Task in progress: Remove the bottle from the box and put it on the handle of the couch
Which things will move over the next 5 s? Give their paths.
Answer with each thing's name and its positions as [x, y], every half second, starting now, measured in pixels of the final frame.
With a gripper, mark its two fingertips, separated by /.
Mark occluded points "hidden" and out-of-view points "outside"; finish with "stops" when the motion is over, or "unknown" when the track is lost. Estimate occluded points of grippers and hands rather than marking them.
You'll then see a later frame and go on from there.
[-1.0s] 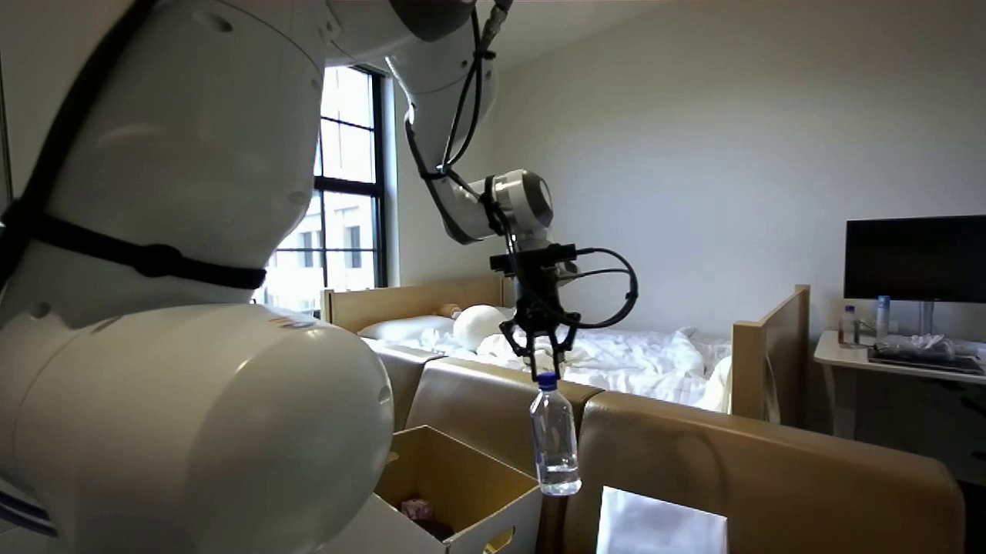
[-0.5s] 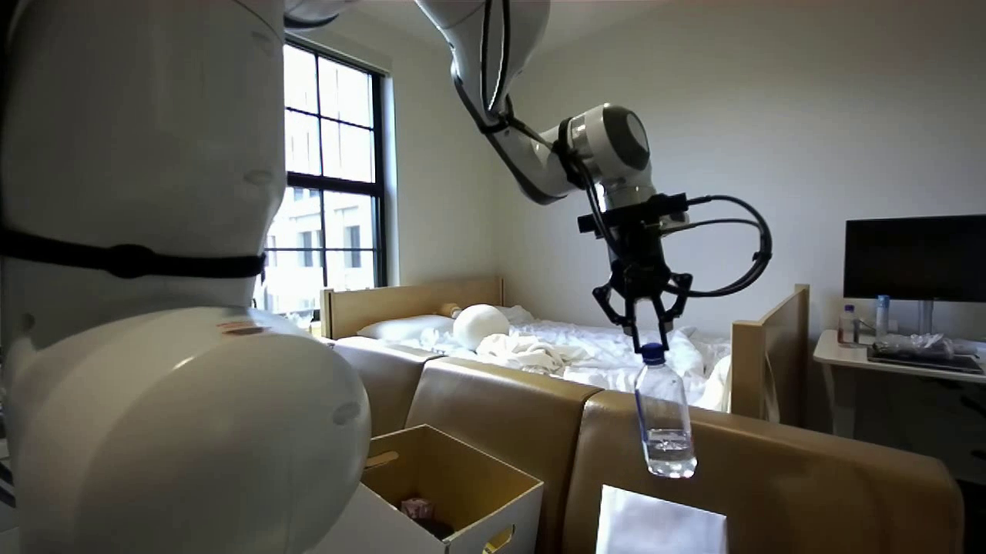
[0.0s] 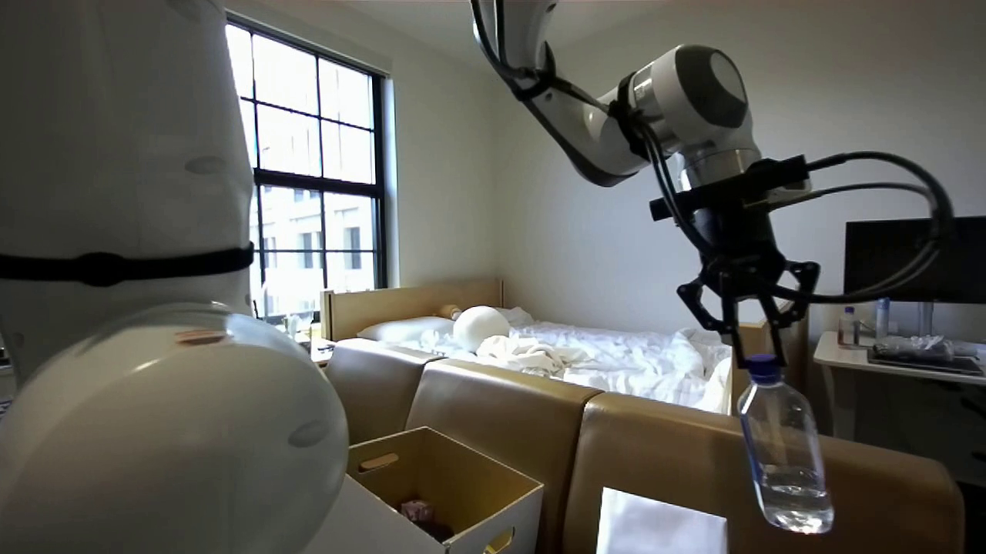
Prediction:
clear plastic water bottle with blue cap: [784, 451] [897, 508] [964, 542] hidden hidden hidden hidden hidden hidden hidden hidden
gripper: [786, 365]/[752, 368] outside/[947, 446] outside outside outside outside outside outside outside outside outside

